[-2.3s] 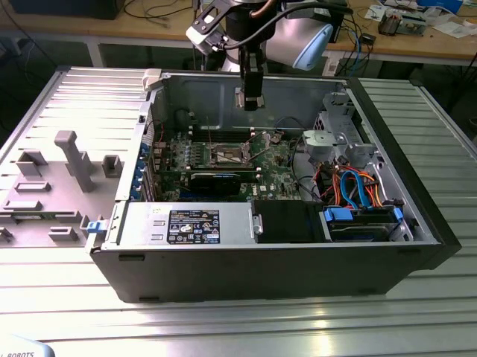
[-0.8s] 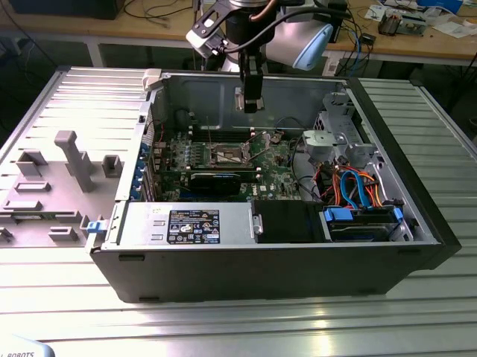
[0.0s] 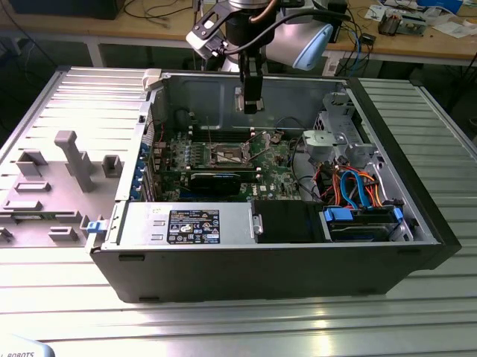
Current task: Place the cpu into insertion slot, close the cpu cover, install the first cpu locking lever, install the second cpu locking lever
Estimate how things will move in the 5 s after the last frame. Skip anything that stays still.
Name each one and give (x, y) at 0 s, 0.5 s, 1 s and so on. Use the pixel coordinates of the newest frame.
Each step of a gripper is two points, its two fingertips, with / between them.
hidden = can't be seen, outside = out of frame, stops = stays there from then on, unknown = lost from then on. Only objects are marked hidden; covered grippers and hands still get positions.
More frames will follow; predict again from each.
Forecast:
silver cpu chip: (250, 101) (250, 102) (250, 103) (249, 104) (249, 104) (249, 105) (249, 106) (248, 108) stops

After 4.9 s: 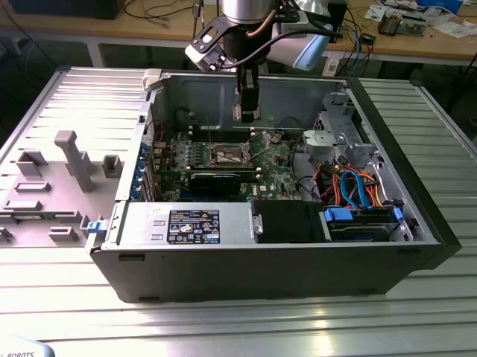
silver cpu chip: (247, 110) (247, 111) (247, 112) (246, 112) (246, 113) (246, 114) (246, 114) (245, 117) (244, 120) stops
gripper: (247, 120)/(245, 106) (247, 120)/(245, 106) (246, 122)/(244, 108) (246, 123)/(244, 108) (246, 123)/(244, 108) (246, 123)/(244, 109) (246, 124)/(244, 109) (246, 125)/(244, 110) (244, 130)/(242, 115) stops

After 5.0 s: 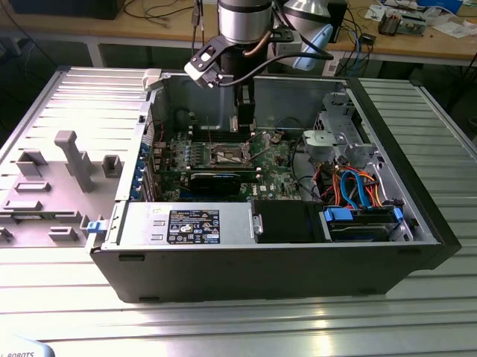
silver cpu chip: (244, 123) (243, 125) (243, 126) (243, 126) (243, 127) (241, 128) (239, 132) (238, 135) stops
gripper: (243, 132)/(242, 118) (243, 135)/(241, 121) (242, 136)/(241, 121) (242, 136)/(241, 121) (242, 136)/(241, 121) (240, 138)/(239, 123) (238, 142)/(237, 127) (236, 145)/(235, 130) stops

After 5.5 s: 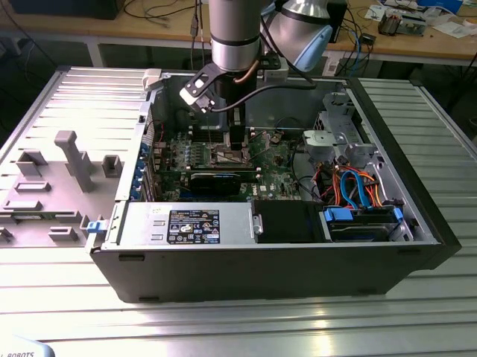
silver cpu chip: (236, 140) (236, 142) (235, 144) (235, 145) (233, 146) (232, 146) stops
gripper: (236, 148)/(235, 134) (236, 148)/(235, 134) (236, 151)/(234, 137) (235, 154)/(233, 141) (232, 156)/(231, 142) stops

